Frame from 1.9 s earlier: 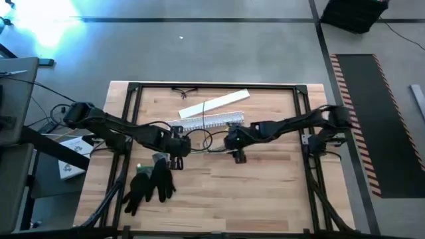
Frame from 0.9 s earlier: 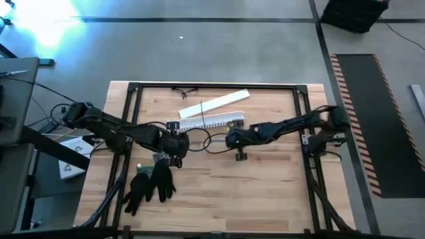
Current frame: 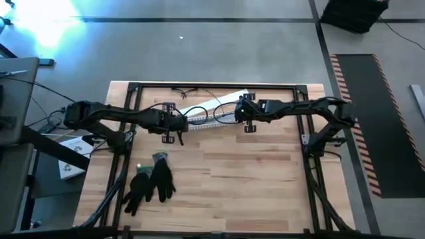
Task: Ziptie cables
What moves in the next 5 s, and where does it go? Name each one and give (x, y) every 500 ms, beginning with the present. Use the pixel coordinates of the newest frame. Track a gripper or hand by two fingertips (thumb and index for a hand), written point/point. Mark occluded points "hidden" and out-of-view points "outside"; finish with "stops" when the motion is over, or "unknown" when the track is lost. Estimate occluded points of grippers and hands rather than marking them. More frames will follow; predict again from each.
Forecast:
slotted white cable duct: (205, 122) (205, 122) (205, 122) (205, 122) (208, 122) (212, 123) (215, 124) (217, 126) (220, 128) (221, 131) (220, 132)
zip-tied wire bundle: (214, 119) (214, 120) (214, 121) (215, 120) (219, 121) (225, 122) (228, 125) (231, 127) (233, 130) (234, 132) (234, 134)
left gripper: (184, 122)/(184, 125) (178, 120)/(179, 128) (172, 119)/(175, 131) (174, 118)/(179, 131) (180, 120)/(184, 130) (185, 122)/(186, 129) stops
right gripper: (236, 116)/(236, 119) (237, 117)/(237, 119) (238, 117)/(238, 120) (237, 118)/(237, 120) (238, 118)/(238, 121) (240, 119)/(240, 122) (243, 123)/(243, 125) (246, 126)/(246, 128) (252, 127)/(252, 130) (258, 128)/(258, 131) (257, 130)/(257, 134)

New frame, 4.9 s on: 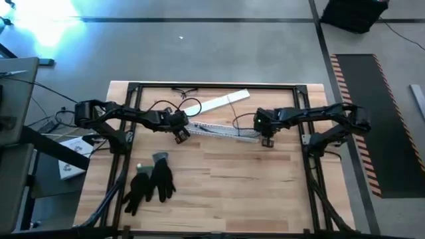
left gripper: (184, 123)/(185, 129) (184, 123)/(185, 129) (184, 123)/(185, 129) (184, 123)/(185, 129) (184, 123)/(186, 129) (185, 123)/(186, 128) (184, 120)/(185, 125) (181, 121)/(182, 126) (183, 122)/(183, 128) (183, 126)/(184, 132) (185, 132)/(186, 138)
right gripper: (257, 129)/(257, 134) (257, 131)/(257, 135) (257, 132)/(257, 136) (254, 133)/(254, 137) (248, 135)/(248, 139) (243, 137)/(243, 141) (243, 140)/(242, 144) (248, 142)/(248, 145) (251, 142)/(251, 146) (247, 138)/(247, 142) (246, 137)/(246, 140)

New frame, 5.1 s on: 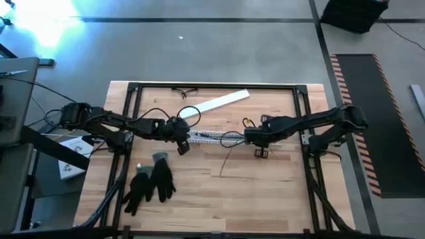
slotted white cable duct: (219, 137) (221, 139) (223, 141) (224, 141) stops
left gripper: (186, 133)/(187, 139) (187, 137)/(188, 143) (188, 141)/(189, 146) stops
right gripper: (246, 137)/(246, 140) (245, 137)/(245, 140) (245, 136)/(245, 140) (243, 134)/(243, 141) (236, 138)/(236, 143) (232, 138)/(233, 143) (228, 138)/(229, 143) (231, 141)/(232, 145) (246, 144)/(246, 148) (260, 135)/(260, 139) (254, 134)/(254, 137)

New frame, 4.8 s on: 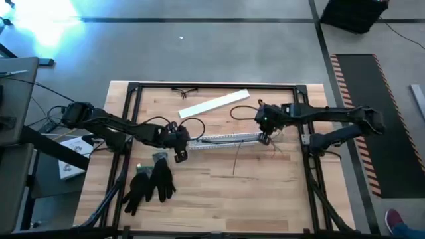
slotted white cable duct: (226, 141) (228, 141) (229, 141) (230, 141) (230, 141) (230, 141) (229, 139) (220, 138) (204, 136) (193, 135) (193, 135)
zip-tied wire bundle: (238, 140) (240, 140) (240, 140) (241, 140) (241, 140) (241, 139) (240, 138) (231, 137) (216, 135) (206, 135) (206, 135)
left gripper: (189, 140)/(190, 145) (192, 139)/(192, 145) (197, 136)/(193, 146) (194, 127)/(192, 138) (186, 114)/(189, 125) (179, 118)/(182, 129) (174, 132)/(172, 144) (171, 137)/(168, 147) (170, 136)/(168, 144) (167, 136)/(166, 142) (167, 136)/(165, 142)
right gripper: (261, 131)/(262, 135) (243, 137)/(243, 141) (235, 136)/(235, 139) (231, 136)/(231, 140) (230, 138)/(230, 142) (227, 139)/(227, 142) (224, 138)/(224, 141) (212, 137)/(212, 140) (196, 135)/(196, 138) (185, 128)/(185, 131) (204, 117)/(204, 121)

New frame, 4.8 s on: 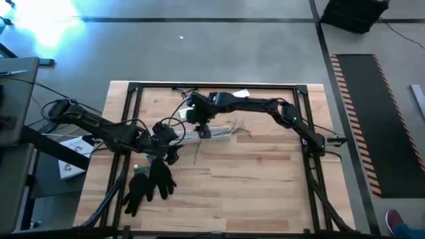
slotted white cable duct: (193, 135) (193, 135) (194, 133) (194, 131) (188, 130) (183, 133) stops
zip-tied wire bundle: (205, 135) (207, 135) (208, 134) (207, 131) (201, 129) (197, 131) (197, 132) (197, 133) (197, 135) stops
left gripper: (166, 136)/(165, 143) (167, 135)/(167, 142) (173, 132)/(173, 138) (177, 129)/(177, 135) (173, 129)/(174, 135) (169, 132)/(171, 138) (171, 132)/(172, 139) (177, 128)/(179, 142) (185, 128)/(188, 141) (189, 131)/(191, 141) (194, 133)/(193, 141)
right gripper: (190, 118)/(190, 121) (225, 115)/(225, 119) (235, 121)/(236, 128) (243, 125)/(244, 135) (242, 124)/(243, 135) (240, 124)/(242, 135) (237, 124)/(238, 135) (228, 125)/(228, 136) (223, 129)/(223, 139) (227, 127)/(227, 137) (223, 110)/(223, 120)

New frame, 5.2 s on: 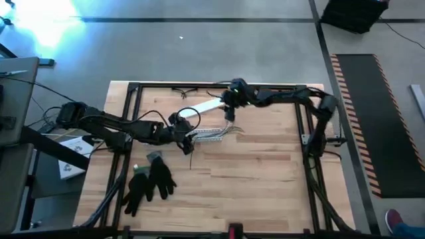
flat white duct cover: (214, 104) (214, 104) (232, 113) (242, 119) (242, 119) (242, 119) (243, 119) (247, 115) (253, 121) (263, 125) (268, 123)
left gripper: (197, 133)/(194, 141) (197, 134)/(194, 141) (193, 135)/(191, 141) (191, 135)/(189, 141) (193, 135)/(192, 141) (196, 133)/(197, 140) (197, 132)/(199, 139) (197, 132)/(200, 139) (200, 134)/(201, 142) (209, 131)/(210, 142) (217, 125)/(216, 139)
right gripper: (220, 99)/(220, 109) (224, 94)/(225, 104) (233, 106)/(233, 116) (242, 112)/(239, 124) (245, 113)/(241, 125) (244, 114)/(241, 125) (245, 115)/(241, 124) (248, 110)/(245, 120) (252, 116)/(251, 126) (258, 120)/(260, 131) (263, 119)/(264, 129)
hand on the left: outside (380, 193)/(379, 197) (369, 131)/(368, 136) (365, 79)/(365, 84) (371, 35)/(372, 40) (363, 9)/(364, 13) (341, 3)/(343, 7) outside outside outside outside
hand on the right: outside outside outside outside outside (418, 62)/(420, 66) (413, 53)/(416, 57) (394, 21)/(397, 25) outside outside outside

